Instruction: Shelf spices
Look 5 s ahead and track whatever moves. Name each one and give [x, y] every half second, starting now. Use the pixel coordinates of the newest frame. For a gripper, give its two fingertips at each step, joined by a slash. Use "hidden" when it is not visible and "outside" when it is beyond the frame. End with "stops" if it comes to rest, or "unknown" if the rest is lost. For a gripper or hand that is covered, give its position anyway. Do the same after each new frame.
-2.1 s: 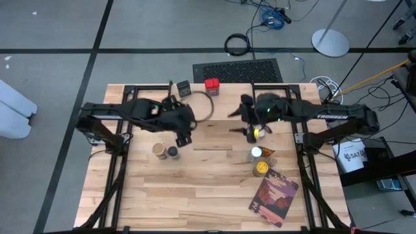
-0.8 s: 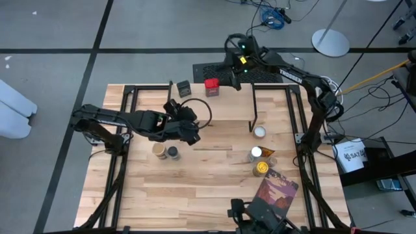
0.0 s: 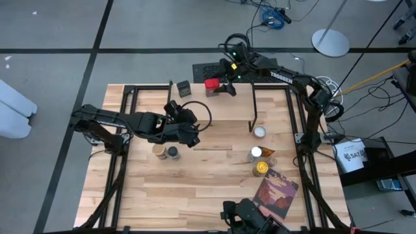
red-lidded spice container: [212, 87] [212, 87] [212, 89] [215, 91] [220, 94] [235, 102] [258, 116] [281, 130] [288, 136] [286, 132] [280, 124]
robot's right gripper: [213, 91]/[211, 79] [213, 91]/[211, 82] [212, 92]/[211, 84] [213, 93]/[212, 86] [220, 95]/[219, 88] [235, 103]/[232, 96] [260, 118]/[256, 110] [284, 133]/[280, 124] [290, 139]/[289, 131] [286, 135]/[287, 128] [280, 127]/[280, 120]

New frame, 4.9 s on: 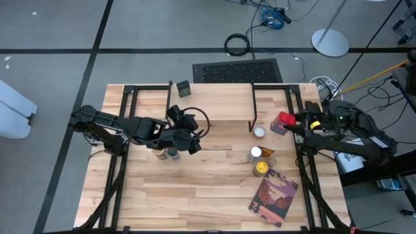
red-lidded spice container: [283, 124] [268, 128] [253, 132] [247, 137] [245, 143] [243, 148] [241, 152] [239, 155] [237, 156] stops
robot's left gripper: [196, 116]/[204, 130] [196, 116]/[204, 130] [195, 116]/[203, 130] [194, 116]/[202, 130] [194, 117]/[202, 131] [211, 136]/[216, 151] [222, 149]/[224, 165] [228, 152]/[229, 166] stops
robot's right gripper: [283, 126]/[284, 118] [262, 134]/[261, 126] [250, 135]/[250, 126] [247, 144]/[247, 135] [245, 147]/[245, 138] [244, 150]/[244, 141] [242, 157]/[241, 147] [241, 160]/[240, 150] [239, 161]/[237, 151] stops

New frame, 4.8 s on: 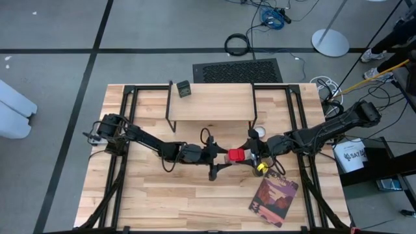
red-lidded spice container: [235, 157] [235, 157] [235, 157] [235, 158] [235, 159] [236, 161] [238, 162] [240, 163] [241, 163] [243, 165] [244, 168]
robot's left gripper: [230, 152]/[231, 165] [230, 153]/[231, 163] [230, 153]/[231, 163] [230, 155]/[231, 165] [230, 158]/[231, 168] [230, 158]/[231, 169] [233, 161]/[233, 171] [234, 161]/[235, 172] [234, 160]/[235, 174] [231, 153]/[232, 168] [225, 152]/[227, 168]
robot's right gripper: [236, 162]/[234, 152] [235, 162]/[234, 152] [236, 162]/[234, 152] [237, 164]/[235, 151] [241, 164]/[240, 150] [243, 165]/[241, 153] [241, 168]/[239, 155] [241, 168]/[239, 159] [243, 169]/[242, 159] [244, 169]/[243, 159] [245, 172]/[243, 162]

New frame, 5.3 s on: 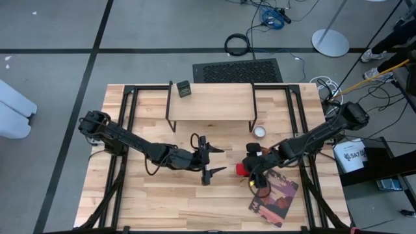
robot's left gripper: [225, 152]/[226, 168] [225, 152]/[226, 168] [225, 152]/[226, 168] [222, 150]/[225, 166] [189, 117]/[196, 132] [173, 90]/[184, 102] [173, 80]/[182, 92] [176, 79]/[185, 94] [179, 81]/[186, 96] [177, 79]/[184, 93] [180, 82]/[186, 95]
robot's right gripper: [244, 175]/[242, 165] [243, 175]/[241, 165] [243, 175]/[241, 164] [240, 175]/[238, 164] [237, 165]/[236, 152] [240, 150]/[239, 136] [238, 141]/[238, 128] [236, 134]/[235, 121] stops

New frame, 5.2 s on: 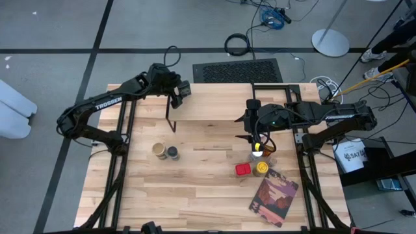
dark green spice tin: [184, 89] [184, 89] [184, 89] [184, 89] [184, 89] [183, 93] [182, 98] [181, 103] [179, 123] [176, 148] [173, 167]
robot's left gripper: [182, 82]/[187, 95] [182, 84]/[187, 95] [182, 84]/[186, 94] [183, 84]/[187, 93] [183, 83]/[187, 92] [183, 84]/[186, 90] [182, 83]/[185, 89] [180, 93]/[181, 100] [180, 122]/[178, 129] [176, 148]/[174, 156] [174, 164]/[174, 172]
robot's right gripper: [236, 135]/[235, 122] [236, 135]/[235, 122] [236, 135]/[235, 122] [236, 135]/[235, 122] [236, 135]/[235, 122] [236, 135]/[235, 122] [236, 135]/[235, 122] [237, 135]/[236, 123] [237, 136]/[237, 123] [237, 142]/[237, 129] [234, 144]/[234, 132]

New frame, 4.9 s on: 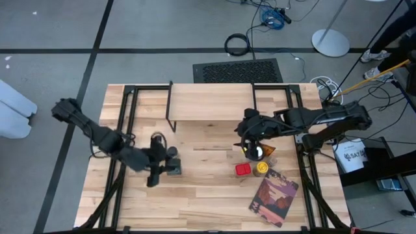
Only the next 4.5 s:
robot's left gripper: [175, 161]/[175, 170] [171, 167]/[172, 175] [169, 164]/[172, 171] [168, 164]/[172, 171] [167, 163]/[171, 169] [167, 162]/[171, 168] stops

